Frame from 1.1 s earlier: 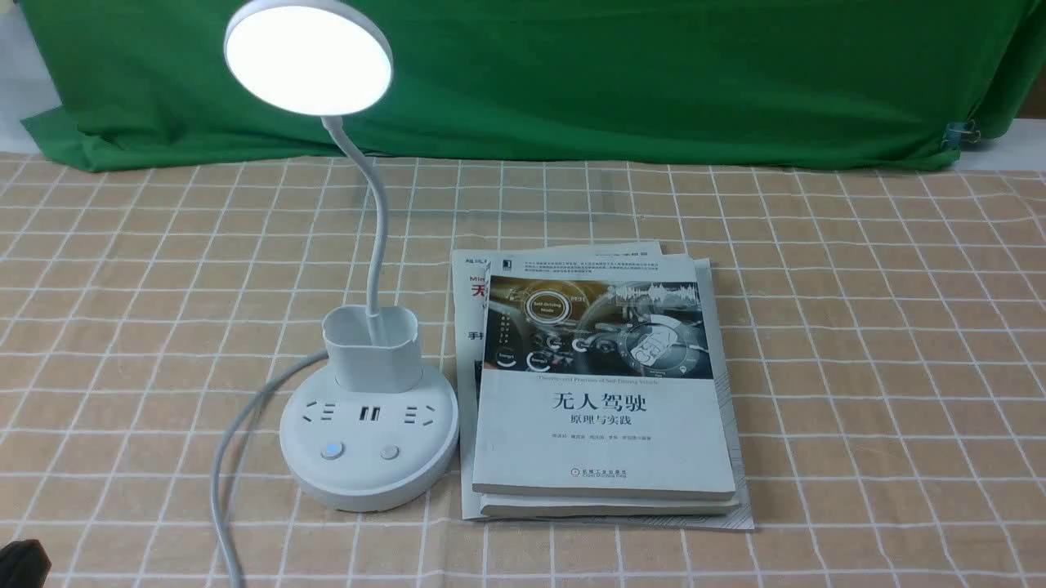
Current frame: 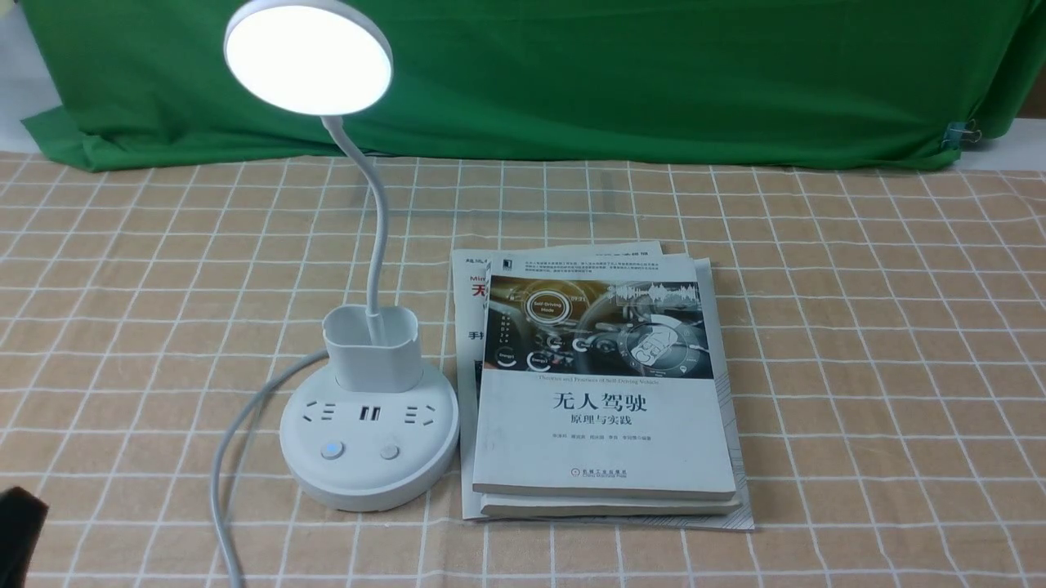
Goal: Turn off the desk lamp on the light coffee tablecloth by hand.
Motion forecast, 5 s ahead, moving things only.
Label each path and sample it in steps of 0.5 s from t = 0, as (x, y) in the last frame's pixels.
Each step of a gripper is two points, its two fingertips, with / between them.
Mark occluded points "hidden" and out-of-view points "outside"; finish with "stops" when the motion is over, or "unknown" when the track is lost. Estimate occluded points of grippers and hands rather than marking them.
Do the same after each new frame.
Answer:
robot's left gripper: (2, 515)/(3, 515) outside (129, 508)/(131, 508) (332, 466)/(332, 466) (397, 437)/(397, 437) (394, 462)/(394, 463) (395, 444)/(395, 444) (395, 440)/(395, 440) (389, 428)/(389, 428) (272, 461)/(273, 461) (191, 534)/(192, 534)

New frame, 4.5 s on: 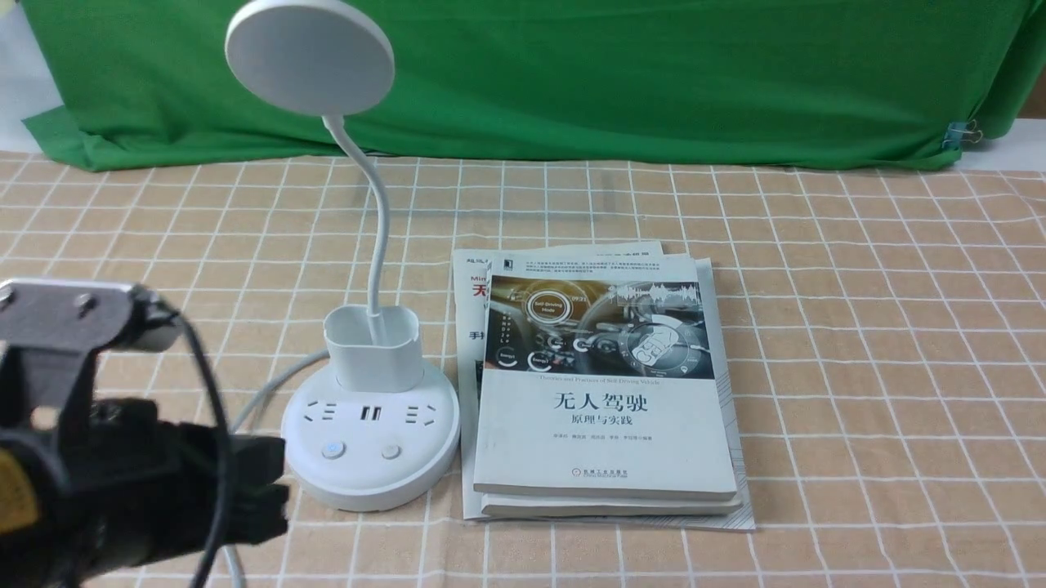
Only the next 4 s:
robot's left gripper: (272, 461)/(273, 461) (191, 534)/(192, 534) (176, 506)/(177, 506) (37, 541)/(38, 541) (34, 570)/(35, 569) stops

